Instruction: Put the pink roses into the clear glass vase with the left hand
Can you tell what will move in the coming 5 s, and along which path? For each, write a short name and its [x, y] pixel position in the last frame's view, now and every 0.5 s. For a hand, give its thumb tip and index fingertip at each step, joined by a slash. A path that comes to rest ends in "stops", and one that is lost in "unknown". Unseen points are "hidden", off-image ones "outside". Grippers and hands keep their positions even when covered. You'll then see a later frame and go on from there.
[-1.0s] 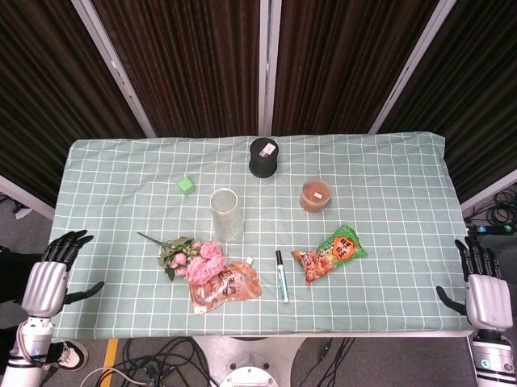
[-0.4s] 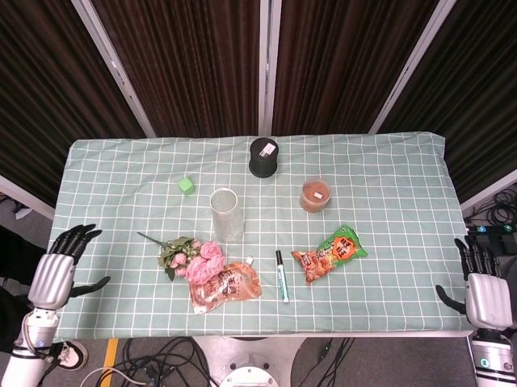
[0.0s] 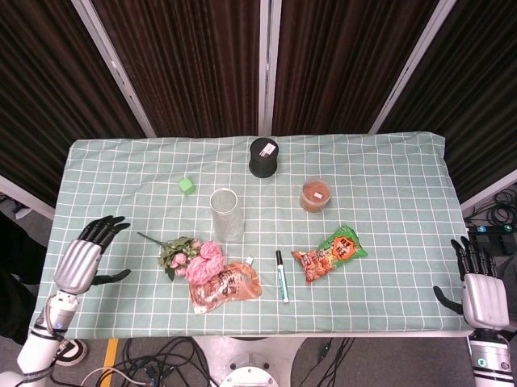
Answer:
pink rose bouquet: [191, 259] [191, 259] [191, 259] [191, 259] [187, 264] [178, 258] [137, 210] [108, 158] [119, 135] [161, 135] [180, 146]
left robot hand: [130, 271]/[130, 225] [171, 273]/[189, 237] [185, 283]/[208, 239] [191, 281]/[215, 240] [185, 277]/[206, 247] [174, 268]/[196, 239] [136, 227]/[150, 188] [111, 187]/[98, 134] [129, 164]/[106, 121] [168, 155]/[149, 123] [184, 160]/[166, 129]
right robot hand: [435, 287]/[452, 239] [436, 287]/[453, 240] [437, 288]/[454, 241] [441, 289]/[459, 242] [442, 289]/[460, 242] [443, 288]/[461, 242] [441, 287]/[460, 240] [440, 287]/[458, 240] [441, 287]/[460, 241] stops

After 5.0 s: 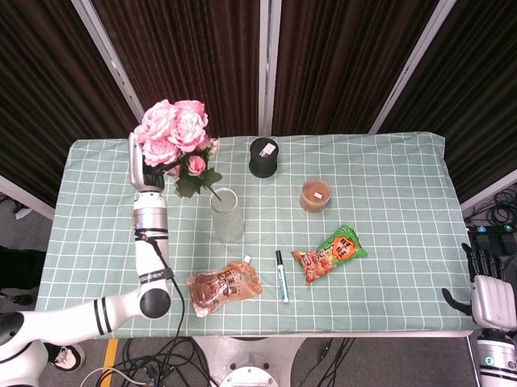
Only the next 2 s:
pink rose bouquet: [180, 146] [200, 168] [216, 179] [230, 179] [231, 179]
left robot hand: [184, 160]/[166, 129] [199, 186]/[186, 147] [215, 200]/[202, 146] [201, 197]/[181, 147] [163, 189]/[137, 148]

